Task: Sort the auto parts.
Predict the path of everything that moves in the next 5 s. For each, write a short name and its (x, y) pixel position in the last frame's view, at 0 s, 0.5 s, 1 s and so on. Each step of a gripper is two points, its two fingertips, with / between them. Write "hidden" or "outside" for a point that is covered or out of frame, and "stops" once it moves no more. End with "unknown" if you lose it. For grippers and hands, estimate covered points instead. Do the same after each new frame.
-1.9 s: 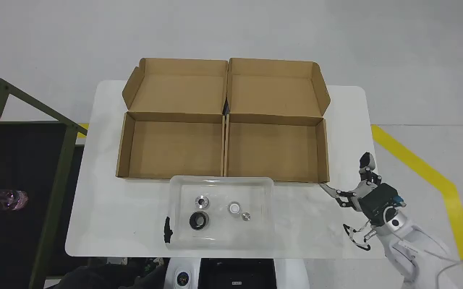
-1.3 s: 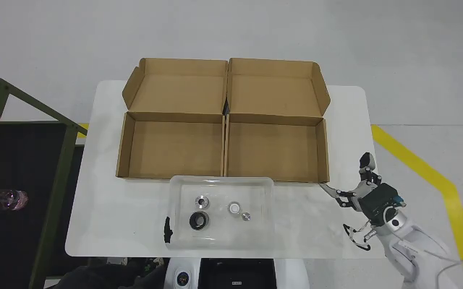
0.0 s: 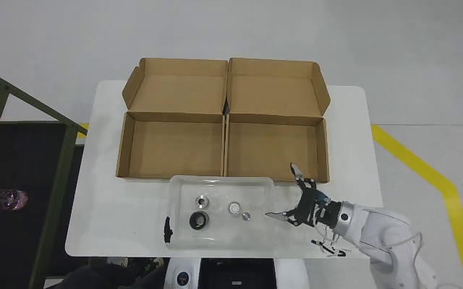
white plastic dropper bottle: (234, 209) (234, 209) (234, 209) (234, 209) (234, 209) (231, 209) (233, 195) (239, 176) (249, 149) (251, 133) (249, 134)
robot's right gripper: (266, 217)/(287, 166) (245, 232)/(257, 177) (231, 240)/(238, 186) (228, 232)/(233, 189) (227, 220)/(230, 197) (223, 215)/(225, 200) (220, 212)/(222, 194) (233, 183)/(238, 166) (242, 151)/(249, 136) (244, 136)/(251, 123) (242, 137)/(249, 126)

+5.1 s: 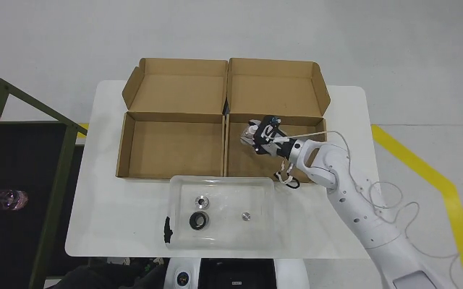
robot's right gripper: (242, 137)/(248, 126) (239, 139)/(246, 127) (235, 150)/(257, 110) (234, 176)/(252, 126) (236, 212)/(248, 156) (237, 234)/(240, 179) (239, 241)/(238, 189) (244, 236)/(241, 188) (247, 235)/(241, 191) (245, 227)/(240, 200) (241, 220)/(240, 215)

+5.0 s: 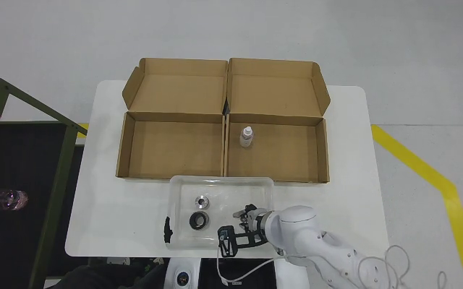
small silver metal part: (244, 218) (231, 213) (229, 199) (237, 180) (252, 160) (258, 150) hidden hidden hidden hidden (265, 146)
robot's right gripper: (241, 220)/(240, 215) (228, 216)/(228, 210) (222, 205)/(222, 199) (235, 182)/(237, 176) (250, 161)/(252, 155) (256, 150)/(258, 145) (259, 148)/(261, 142) (262, 149)/(263, 144) (261, 150)/(263, 144) (258, 151)/(265, 131) (247, 166)/(254, 141)

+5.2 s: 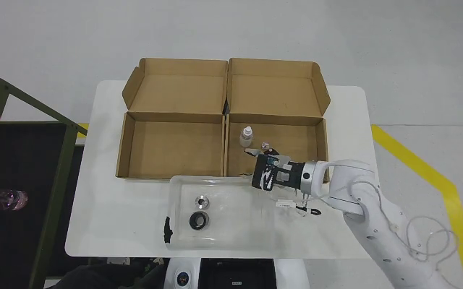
silver metal bushing: (202, 202) (202, 202) (202, 202) (202, 202) (202, 202) (202, 202) (202, 202) (202, 200) (205, 194) (208, 188) (212, 176)
robot's right gripper: (240, 176)/(247, 150) (219, 203)/(221, 177) (208, 210)/(208, 188) (206, 209)/(206, 188) (205, 212)/(205, 190) (203, 213)/(202, 190) (199, 211)/(199, 190) (196, 208)/(196, 194) (196, 206)/(197, 191) (201, 196)/(203, 179) (206, 184)/(209, 167)

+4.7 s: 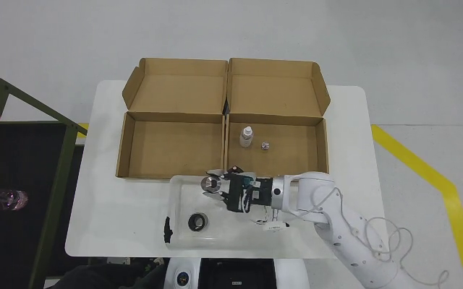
silver metal bushing: (211, 184) (212, 172) (208, 159) (204, 151) (201, 145) hidden hidden hidden hidden (210, 134) (210, 134)
robot's right gripper: (204, 192)/(207, 175) (206, 178)/(210, 161) (200, 165)/(205, 150) (195, 157)/(200, 143) (196, 147)/(200, 134) (196, 142)/(201, 130) (199, 137)/(204, 125) (199, 143)/(206, 123) (183, 150)/(193, 119) (183, 175)/(191, 139) (191, 208)/(196, 167)

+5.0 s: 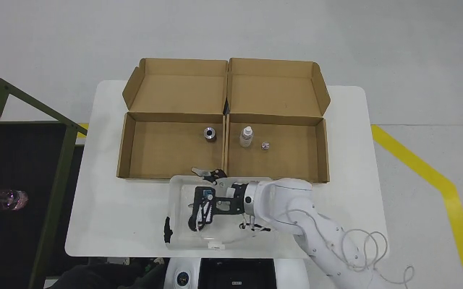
black bearing ring: (198, 222) (198, 222) (198, 222) (196, 221) (195, 221) (195, 213) (195, 201) (195, 188) (196, 172) (195, 155) (197, 151)
robot's right gripper: (191, 208)/(196, 167) (196, 231)/(197, 191) (195, 238)/(195, 200) (194, 241)/(193, 205) (192, 232)/(191, 209) (190, 227)/(190, 204) (189, 219)/(191, 194) (188, 205)/(192, 180) (189, 184)/(195, 159) (189, 165)/(195, 143) (190, 162)/(196, 141)

